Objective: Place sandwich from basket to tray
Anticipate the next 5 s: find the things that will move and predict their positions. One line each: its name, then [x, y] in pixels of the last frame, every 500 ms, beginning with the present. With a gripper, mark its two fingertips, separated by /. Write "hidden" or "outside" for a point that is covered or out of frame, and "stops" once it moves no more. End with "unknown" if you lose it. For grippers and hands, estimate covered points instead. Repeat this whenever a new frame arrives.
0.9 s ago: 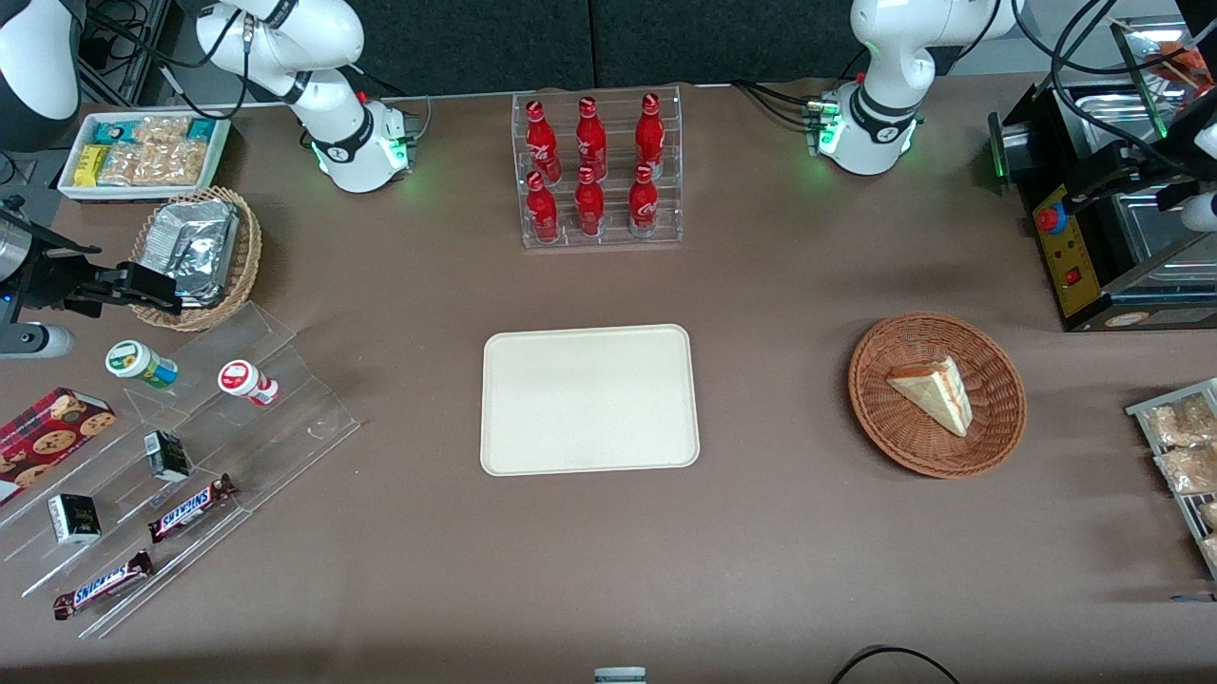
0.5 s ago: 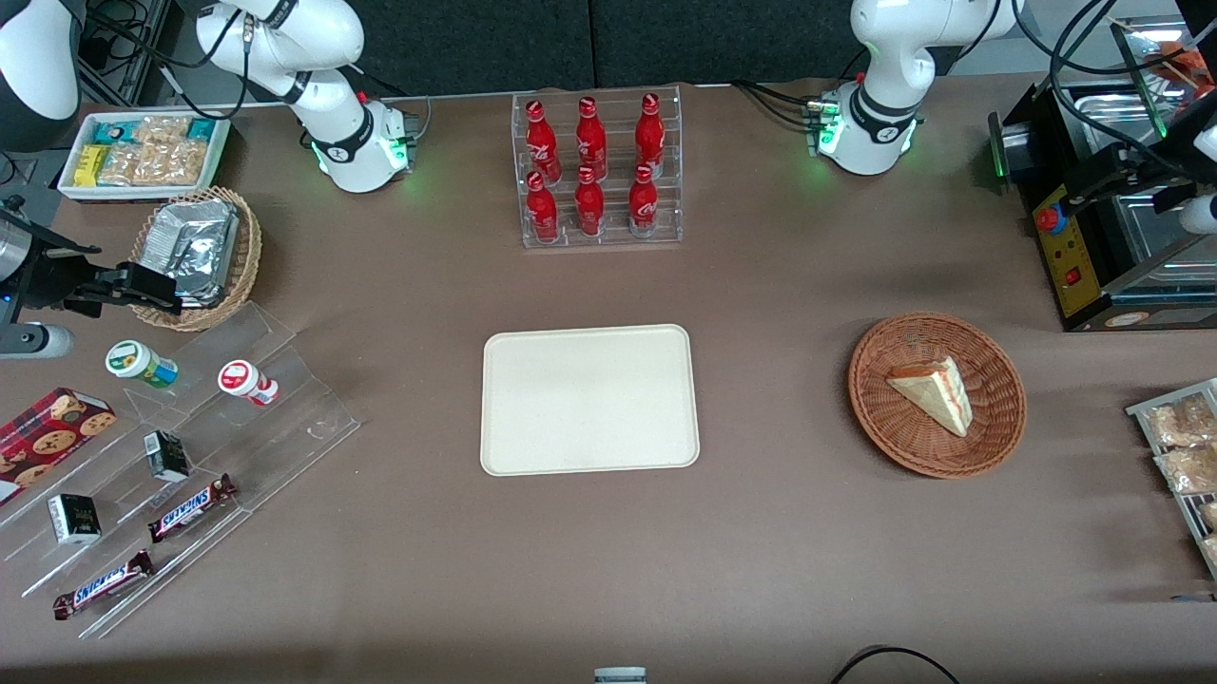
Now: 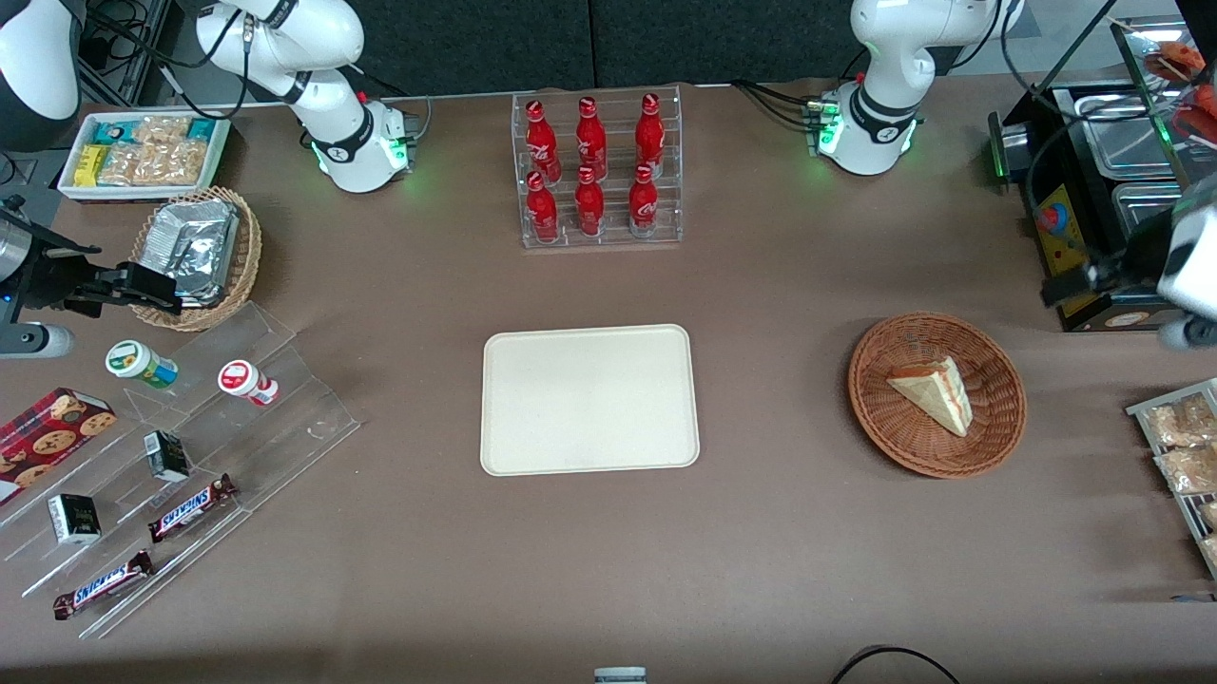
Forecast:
triangular sandwich: [936, 393] [936, 393] [936, 393] [936, 393] [936, 393] [936, 394] [936, 397] [927, 374] [805, 371] [687, 395] [634, 404]
gripper: [1047, 301]/[1120, 281] [1005, 375]/[1053, 334] [964, 396]/[996, 352] [943, 396]/[969, 354] [932, 394]/[956, 354] [926, 394]/[948, 357] [934, 387]/[940, 376] [930, 352]/[937, 344] [803, 337]/[814, 332] [669, 355]/[680, 352] [625, 369]/[635, 367]

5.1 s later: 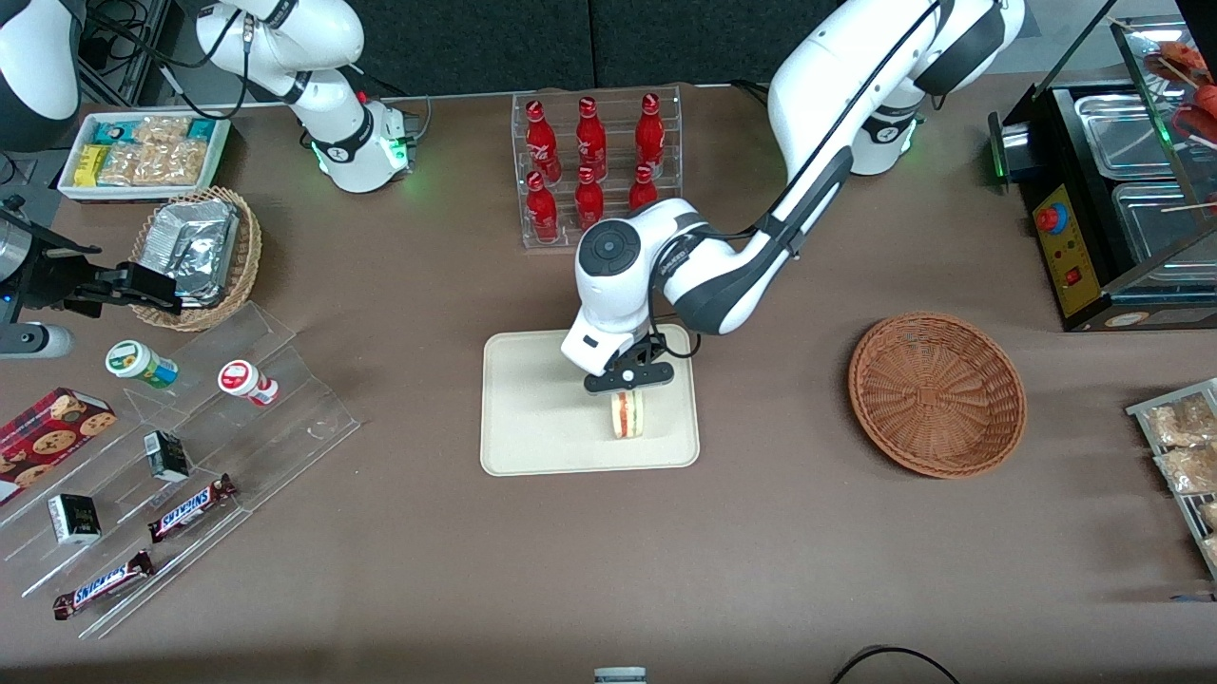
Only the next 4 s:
gripper: [621, 373]/[631, 371] [613, 376]/[623, 374] [598, 382]/[636, 373] [633, 375]/[688, 352] [763, 371]/[824, 335] [901, 314]/[971, 278] [993, 254]/[1076, 235] [1070, 194]/[1151, 189] [1062, 193]/[1144, 190]

